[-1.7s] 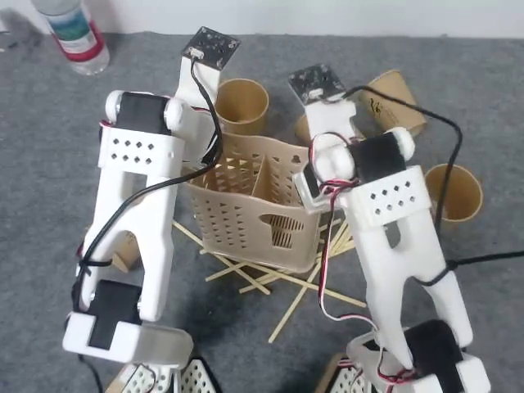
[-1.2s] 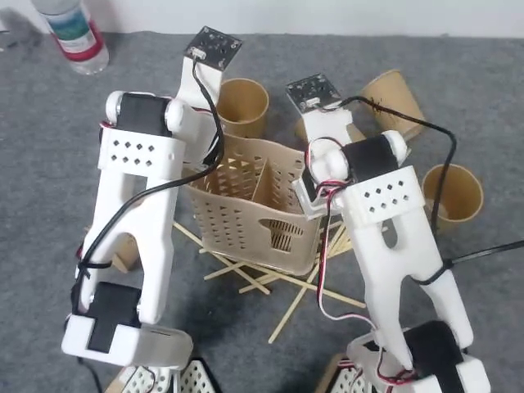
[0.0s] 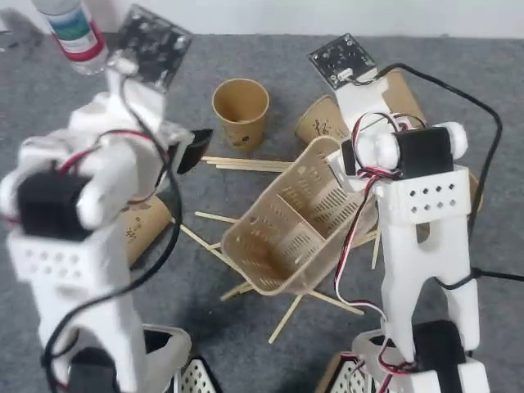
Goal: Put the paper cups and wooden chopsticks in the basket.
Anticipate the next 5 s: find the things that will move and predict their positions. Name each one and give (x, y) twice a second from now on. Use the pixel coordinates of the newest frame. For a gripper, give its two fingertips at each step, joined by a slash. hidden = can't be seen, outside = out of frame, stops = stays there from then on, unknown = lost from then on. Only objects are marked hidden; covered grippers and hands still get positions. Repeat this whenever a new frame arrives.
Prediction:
beige perforated plastic basket: (300, 217) (364, 201) (410, 215) (426, 261) (434, 265) (463, 266) (473, 269) stops
left gripper: (141, 147)/(210, 133) (127, 169)/(183, 161) (119, 183)/(168, 179) (121, 186)/(171, 181) (135, 198)/(186, 191) (143, 207)/(191, 197) (145, 208)/(192, 197) (145, 208)/(192, 193) stops
right gripper: (354, 179)/(363, 174) (431, 180)/(442, 177) (480, 205)/(491, 204) (483, 256)/(495, 255) (483, 261)/(497, 259) (485, 257)/(521, 260) (493, 223)/(522, 228) (483, 166)/(519, 165) (475, 179)/(509, 174) (467, 191)/(499, 182) (469, 192)/(499, 181)

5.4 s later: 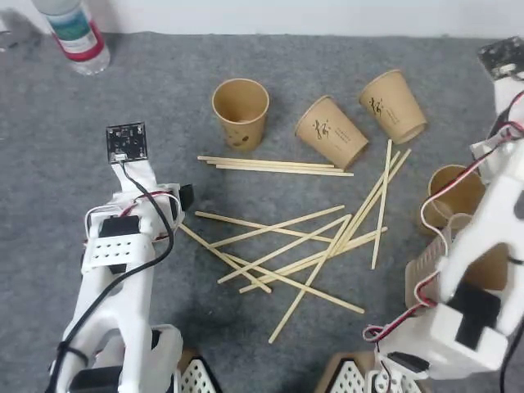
brown paper cup: (451, 200) (453, 200) (453, 200) (459, 192) (469, 179) (479, 248) (509, 258) (522, 249) hidden hidden hidden
right gripper: (483, 180)/(513, 170) (485, 190)/(514, 180) (474, 197)/(499, 187) (478, 198)/(495, 190) (493, 190)/(504, 185) (497, 264)/(508, 261) (519, 278)/(521, 277) outside outside outside outside

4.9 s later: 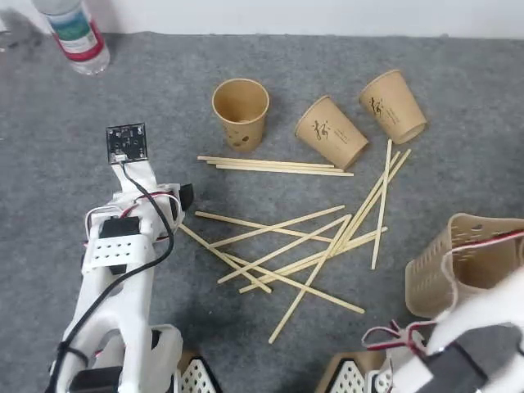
beige perforated plastic basket: (473, 269) (473, 269) (473, 269) (473, 269) (479, 231) (478, 199) (477, 183) stops
brown paper cup: hidden hidden hidden hidden (519, 219) (506, 211) (503, 188) (498, 188) stops
right gripper: outside outside (522, 274)/(522, 266) (522, 267)/(522, 257) (522, 242)/(522, 233) (520, 218)/(522, 209) (522, 199)/(522, 190) (522, 186)/(522, 170) (409, 128)/(439, 113) (362, 109)/(399, 93) (371, 113)/(408, 98)

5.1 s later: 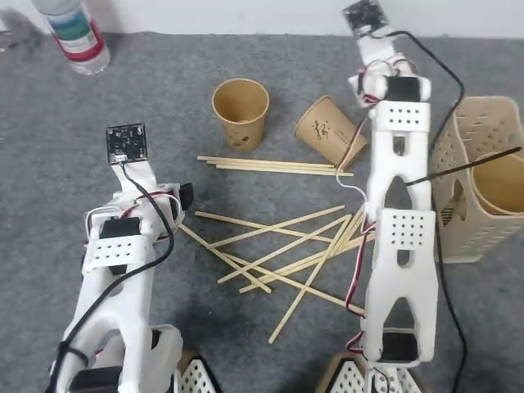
beige perforated plastic basket: (477, 180) (477, 180) (477, 180) (477, 180) (493, 193) (499, 214) (504, 221) stops
brown paper cup: (497, 189) (497, 189) (497, 189) (497, 189) (515, 205) (521, 228) (522, 236) stops
brown paper cup: (394, 106) (394, 106) (395, 107) (398, 110) hidden (449, 141) (475, 157) hidden hidden hidden hidden
wooden chopstick: (382, 205) (382, 205) (382, 205) (382, 205) (387, 212) stops
right gripper: (375, 115)/(411, 100) (377, 116)/(411, 100) (379, 119)/(410, 101) (380, 123)/(408, 105) (408, 131)/(431, 113) (431, 141)/(454, 124) (470, 144)/(494, 129) (458, 147)/(484, 132) (446, 151)/(474, 134) (434, 154)/(463, 136) (432, 158)/(461, 140)

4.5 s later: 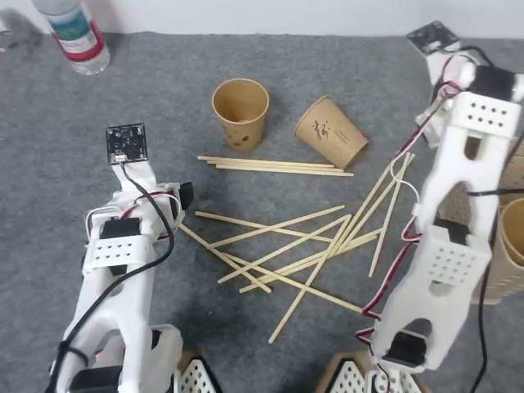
right gripper: (434, 154)/(463, 136) (432, 158)/(461, 140) (430, 163)/(458, 145) (454, 150)/(482, 134) (495, 169)/(511, 158) (520, 221)/(522, 217) (506, 268)/(522, 267) (484, 274)/(520, 270) (483, 260)/(519, 255) (484, 260)/(520, 256) (483, 255)/(517, 253)

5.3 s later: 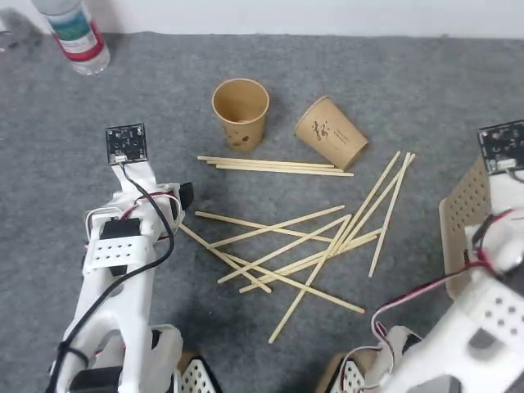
beige perforated plastic basket: (503, 221) (493, 218) (481, 211) (473, 221) (473, 224) (480, 227) (479, 222) (477, 217) stops
brown paper cup: hidden (508, 224) (494, 220) (496, 230) (499, 234) hidden hidden hidden (503, 224) stops
right gripper: (480, 247)/(513, 246) (445, 259)/(477, 252) (448, 253)/(466, 249) (452, 247)/(463, 246) (452, 247)/(463, 246) (465, 239)/(477, 237) (464, 242)/(477, 237) (464, 245)/(477, 237) (463, 249)/(478, 238) (460, 255)/(483, 242) (450, 277)/(482, 266)

